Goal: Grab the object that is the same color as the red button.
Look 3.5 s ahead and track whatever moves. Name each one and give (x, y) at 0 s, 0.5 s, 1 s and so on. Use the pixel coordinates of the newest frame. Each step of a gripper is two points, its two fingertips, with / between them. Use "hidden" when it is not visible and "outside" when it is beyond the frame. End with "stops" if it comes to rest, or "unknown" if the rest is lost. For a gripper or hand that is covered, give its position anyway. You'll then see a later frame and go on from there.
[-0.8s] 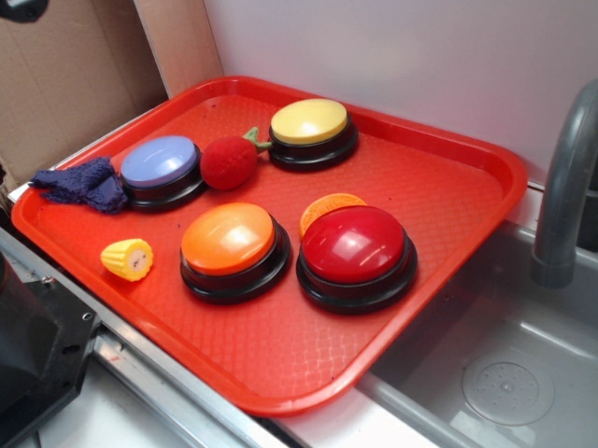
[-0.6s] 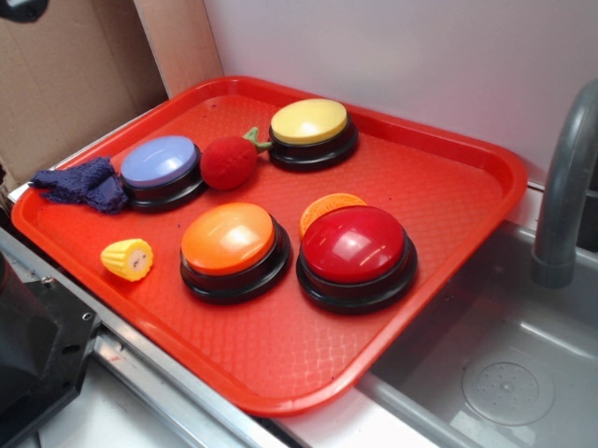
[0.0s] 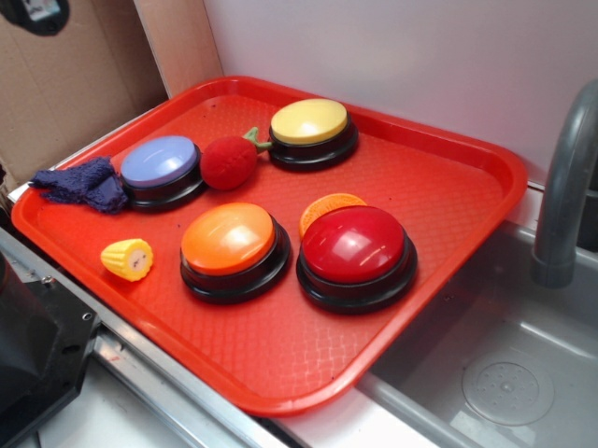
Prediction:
red plush fruit with green stem: (231, 161) (231, 161) (231, 161) (231, 161) (230, 161) (230, 161) (214, 147) (199, 132)
robot's right gripper: (14, 12)/(54, 29) (85, 36)/(108, 63) (139, 63)/(161, 96) (188, 99)/(209, 133) (212, 139)/(233, 173) (223, 160)/(243, 191) (225, 164)/(241, 187) (190, 125)/(209, 142)

